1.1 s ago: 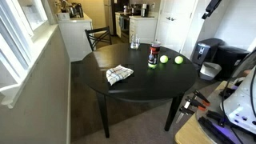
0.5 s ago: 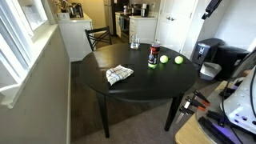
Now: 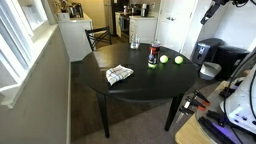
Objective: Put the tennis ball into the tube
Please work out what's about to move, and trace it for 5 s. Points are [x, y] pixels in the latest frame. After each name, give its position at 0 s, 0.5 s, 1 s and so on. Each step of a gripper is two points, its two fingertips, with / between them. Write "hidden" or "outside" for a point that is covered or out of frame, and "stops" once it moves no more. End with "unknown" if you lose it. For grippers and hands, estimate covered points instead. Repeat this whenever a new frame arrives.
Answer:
gripper: [202, 23]/[202, 24] [196, 32]/[197, 33] [187, 37]/[187, 39] [182, 39]/[181, 41] [174, 44]/[174, 47] [173, 44]/[173, 47] [173, 45]/[174, 48] [172, 47]/[172, 51] [166, 51]/[168, 55] [165, 54]/[167, 58] [163, 55]/[167, 59]

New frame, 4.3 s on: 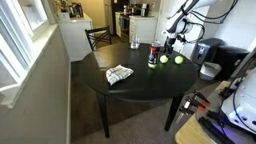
yellow-green tennis ball: [164, 59] [164, 59] [164, 59] [164, 58] [165, 53] [166, 49] [162, 44] [157, 38] [153, 33] [152, 35] [155, 37]
gripper: [165, 53]/[167, 57] [164, 55]/[167, 59] [163, 56]/[166, 61] [162, 57]/[166, 61] [163, 58]/[165, 61] [164, 49]/[166, 52] [161, 40]/[163, 43] [156, 34]/[158, 38] [152, 32]/[154, 35] [149, 35]/[153, 38] [152, 36]/[157, 39]

